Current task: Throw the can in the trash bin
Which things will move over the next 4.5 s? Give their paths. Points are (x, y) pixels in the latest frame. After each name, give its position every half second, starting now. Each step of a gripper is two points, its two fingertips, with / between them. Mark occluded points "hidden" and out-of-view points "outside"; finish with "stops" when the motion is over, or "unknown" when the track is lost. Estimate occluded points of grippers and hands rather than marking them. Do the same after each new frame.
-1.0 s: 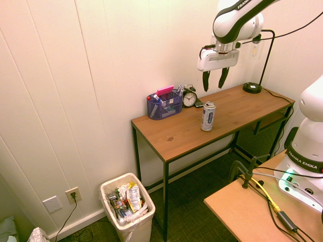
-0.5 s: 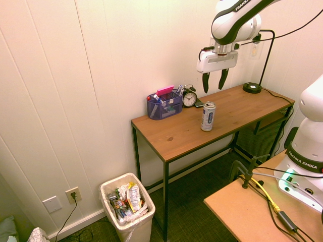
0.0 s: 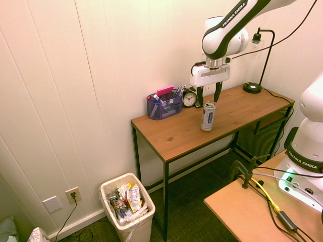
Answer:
silver drink can: (208, 116) (208, 116) (208, 116) (208, 116) (208, 116) (196, 105) (163, 94) (131, 100) (121, 127) (122, 149)
robot gripper: (202, 106)/(216, 102) (204, 108)/(218, 104) (204, 112)/(219, 107) (203, 113)/(216, 108) (204, 112)/(214, 108) (193, 100)/(203, 96) (159, 90)/(170, 84) (126, 96)/(136, 88) (110, 101)/(121, 93) (106, 100)/(118, 92)

